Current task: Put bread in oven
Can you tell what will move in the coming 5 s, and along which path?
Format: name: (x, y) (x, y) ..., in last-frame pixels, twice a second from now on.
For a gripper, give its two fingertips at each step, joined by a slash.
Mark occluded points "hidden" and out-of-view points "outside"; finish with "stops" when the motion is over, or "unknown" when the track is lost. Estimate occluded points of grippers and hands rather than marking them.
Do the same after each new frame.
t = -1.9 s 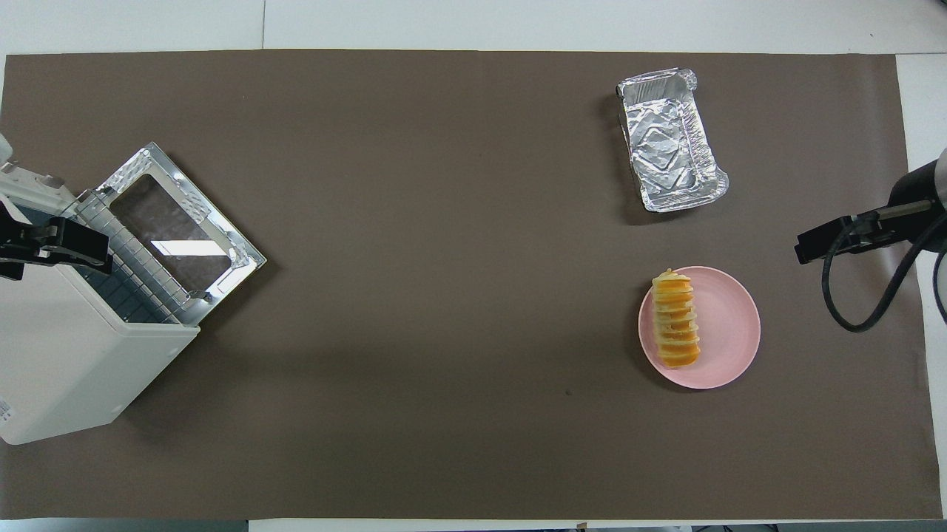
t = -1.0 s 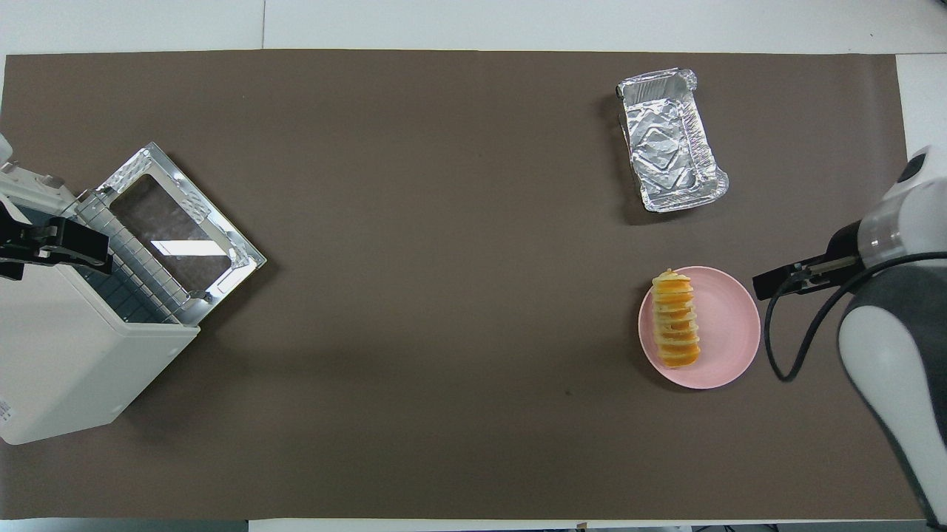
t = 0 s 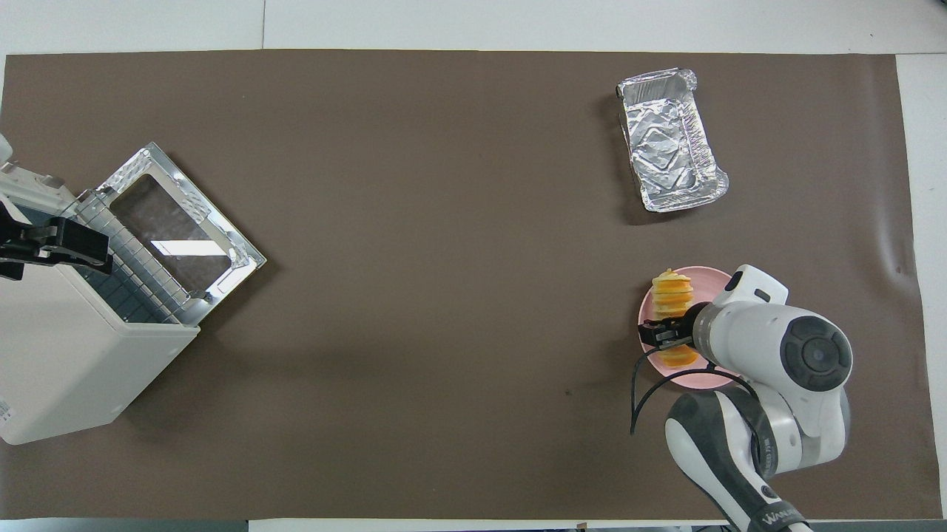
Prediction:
ridged yellow bread: (676, 319) (693, 292) (693, 214) (672, 157) (661, 149) (660, 151) (660, 151) (664, 162) (559, 190) (419, 264) (399, 296)
aluminium foil tray: (670, 140) (670, 140) (670, 140) (670, 140) (670, 140) (670, 140) (670, 140) (667, 152) (555, 180) (416, 258) (398, 291)
robot's right gripper: (695, 312)/(647, 324) (690, 307)/(673, 311) (707, 206)/(699, 208) (677, 146)/(669, 148) (674, 136)/(660, 140) (718, 126)/(668, 140) (721, 119)/(682, 134) (698, 139)/(697, 139) (628, 161)/(627, 161) (426, 256)/(425, 256) (444, 288)/(439, 288)

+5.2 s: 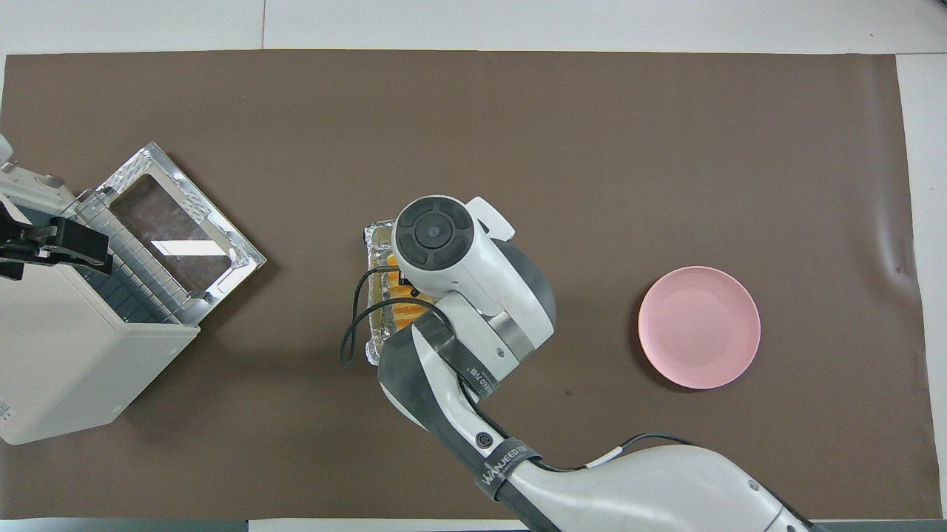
ridged yellow bread: (411, 297) (411, 297) (411, 297) (411, 297) (413, 300) (416, 309) (406, 309) (330, 286) (224, 254) (171, 253) (144, 257)
aluminium foil tray: (410, 293) (410, 293) (410, 293) (410, 293) (411, 295) (415, 305) (404, 304) (324, 281) (215, 251) (160, 251) (134, 253)
robot's left gripper: (101, 264)/(17, 270) (101, 264)/(17, 270) (210, 243)/(129, 248) (388, 217)/(323, 228) (460, 264)/(406, 268) (483, 310)/(438, 315) (444, 314)/(443, 314) (382, 235)/(380, 235) (254, 214)/(253, 215) (209, 222)/(208, 223) (174, 223)/(173, 224)
robot's right gripper: (464, 284)/(440, 284) (666, 176)/(598, 179) (858, 166)/(782, 176) (930, 238)/(848, 248) (935, 250)/(853, 259) stops

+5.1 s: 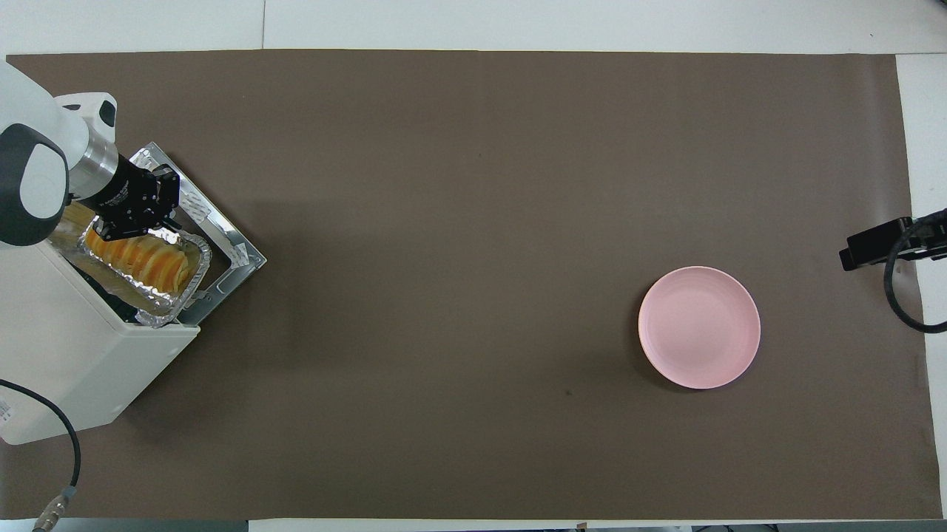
ridged yellow bread: (141, 257) (120, 252) (105, 262) (104, 277) (107, 281) (105, 279) (100, 276) stops
aluminium foil tray: (130, 253) (110, 248) (96, 253) (96, 263) (98, 266) (96, 263) (91, 257) stops
robot's left gripper: (172, 223)/(171, 224) (159, 207)/(158, 208) (137, 231)/(136, 232) (142, 253)/(141, 254) (138, 256)/(137, 257) (134, 251)/(133, 252) (144, 248)/(127, 257) (163, 210)/(106, 239) (166, 178)/(107, 207) (120, 184)/(44, 205) (100, 252)/(16, 261)

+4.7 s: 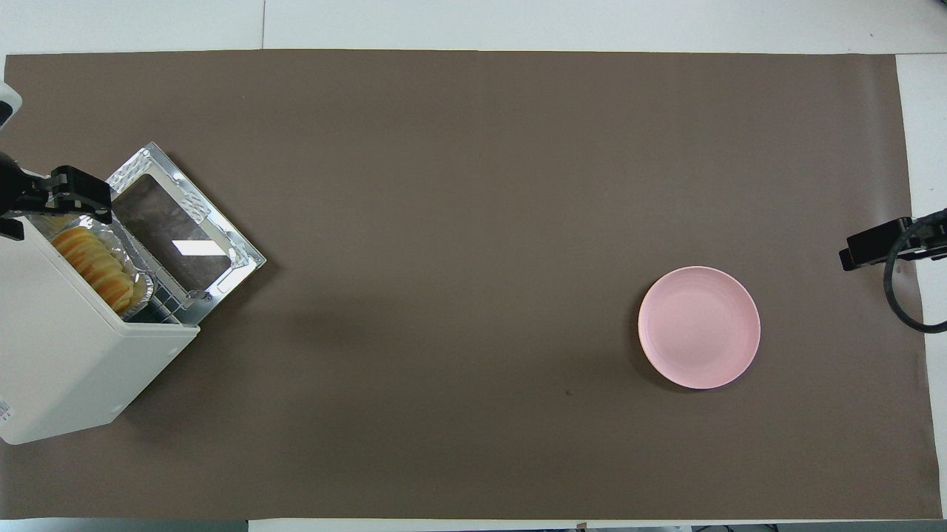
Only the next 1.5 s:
robot's left gripper: (102, 211)/(20, 228) (103, 269)/(18, 276) (102, 264)/(15, 270) (116, 261)/(33, 267)

